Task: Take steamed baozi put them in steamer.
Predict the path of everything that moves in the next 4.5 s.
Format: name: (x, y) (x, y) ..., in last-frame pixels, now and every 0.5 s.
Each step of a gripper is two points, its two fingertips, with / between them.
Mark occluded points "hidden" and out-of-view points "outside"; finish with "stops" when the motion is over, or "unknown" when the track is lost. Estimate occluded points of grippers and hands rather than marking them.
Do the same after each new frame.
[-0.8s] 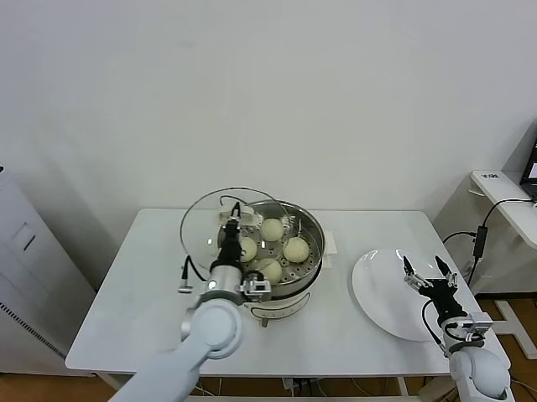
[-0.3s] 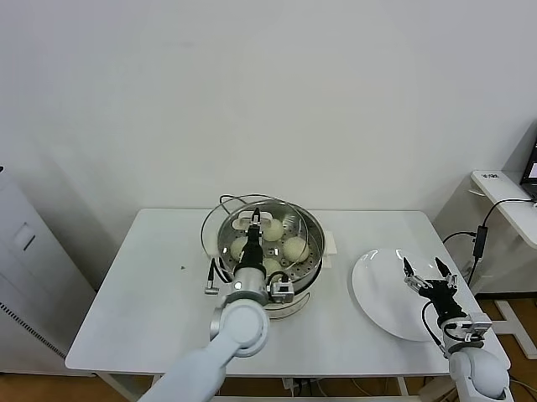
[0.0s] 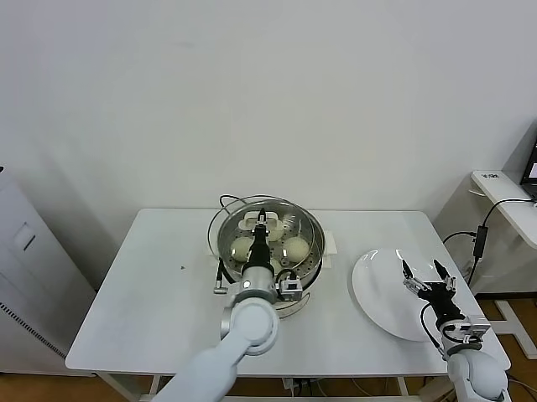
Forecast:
glass lid with white handle: (261, 238) (269, 240) stops
robot's left gripper: (260, 211)/(260, 213) (268, 213)/(268, 214) (271, 215)/(271, 217) (270, 218)/(270, 220) (269, 220)/(269, 223) (262, 215)/(265, 233) (241, 195)/(265, 223) (171, 204)/(205, 216) (150, 242)/(181, 247) (145, 258)/(176, 261)

